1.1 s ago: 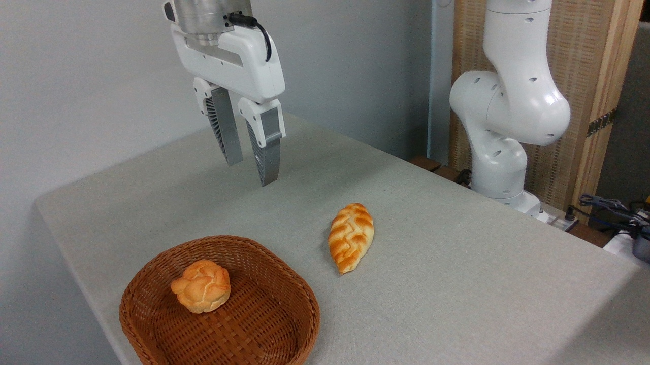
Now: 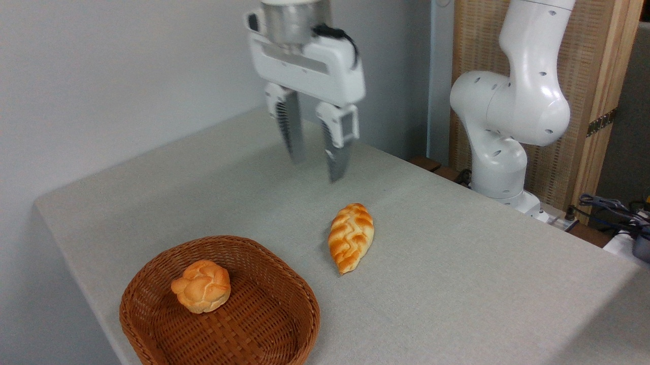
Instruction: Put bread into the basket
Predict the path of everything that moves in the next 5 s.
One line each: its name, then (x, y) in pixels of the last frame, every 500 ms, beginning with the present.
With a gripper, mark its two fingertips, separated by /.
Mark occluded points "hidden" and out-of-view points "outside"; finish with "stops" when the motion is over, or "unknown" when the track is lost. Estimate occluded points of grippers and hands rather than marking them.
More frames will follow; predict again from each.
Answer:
long braided bread loaf: (350, 236) (350, 236) (350, 236) (350, 236) (350, 236) (343, 235) (279, 214) (244, 243) (217, 284) (236, 315) (249, 326)
white gripper with grey fingers: (298, 162)/(335, 181) (342, 199)/(379, 216) (337, 216)/(370, 234) (339, 220)/(366, 239) (341, 223)/(363, 238) (337, 221)/(352, 233) (275, 200)/(285, 209) (240, 228)/(250, 238) (212, 269)/(223, 280) (205, 249)/(230, 273) (213, 207)/(248, 234)

